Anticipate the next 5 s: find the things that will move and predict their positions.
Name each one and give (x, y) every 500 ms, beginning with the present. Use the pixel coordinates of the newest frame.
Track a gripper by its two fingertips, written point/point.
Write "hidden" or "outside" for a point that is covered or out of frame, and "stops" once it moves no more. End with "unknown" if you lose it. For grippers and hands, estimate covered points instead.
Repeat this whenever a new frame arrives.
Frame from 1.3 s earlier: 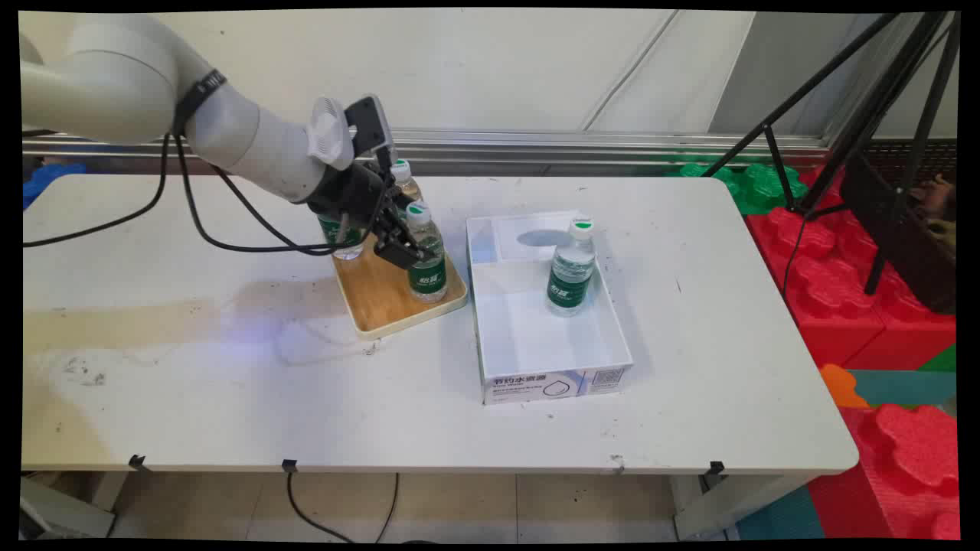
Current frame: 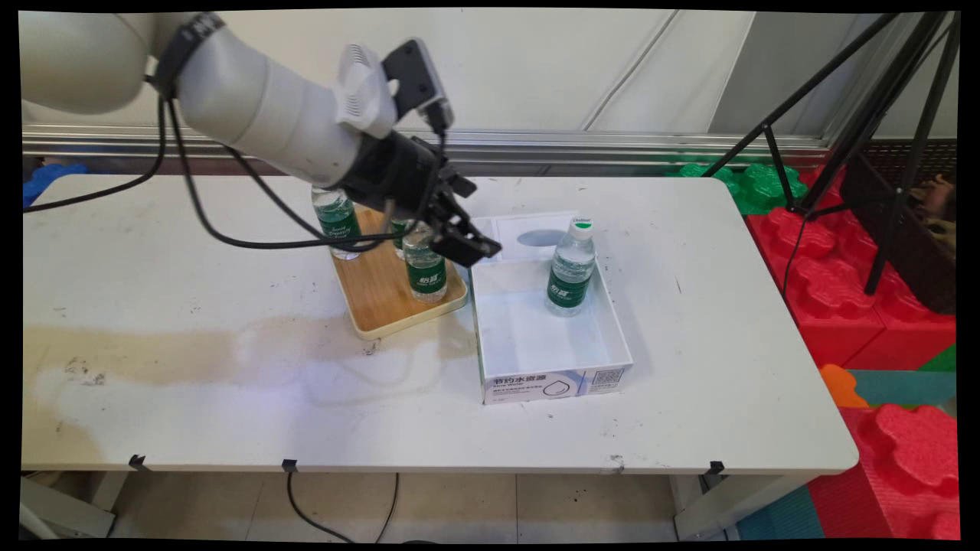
water bottle with green label: (571, 269) (571, 269) (571, 269) (571, 269) (570, 268) (567, 259) (552, 240) (519, 217) (453, 208) (377, 208) (336, 204)
black robot gripper: (496, 251)/(472, 188) (531, 260)/(510, 204) (565, 270)/(548, 219) (593, 278)/(579, 232) (589, 274)/(580, 241) (583, 261)/(577, 239) (568, 242)/(560, 215) (534, 219)/(525, 188) (465, 208)/(456, 176) (388, 207)/(382, 175) (346, 201)/(343, 172)

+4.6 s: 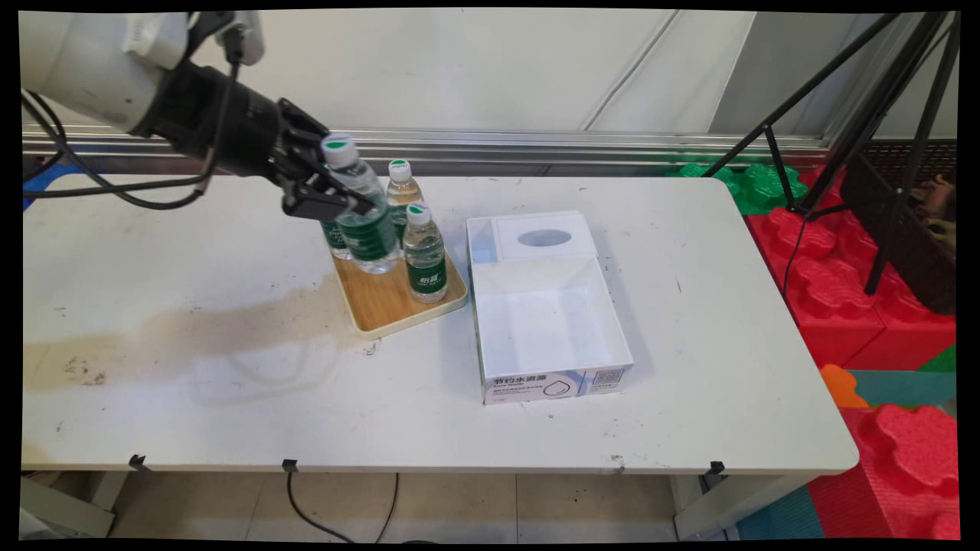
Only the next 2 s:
water bottle with green label: (361, 208) (333, 205) (343, 222) (352, 238) (360, 253)
black robot gripper: (372, 207)/(367, 175) (342, 202)/(339, 173) (351, 219)/(348, 191) (359, 235)/(356, 209) (368, 250)/(363, 226)

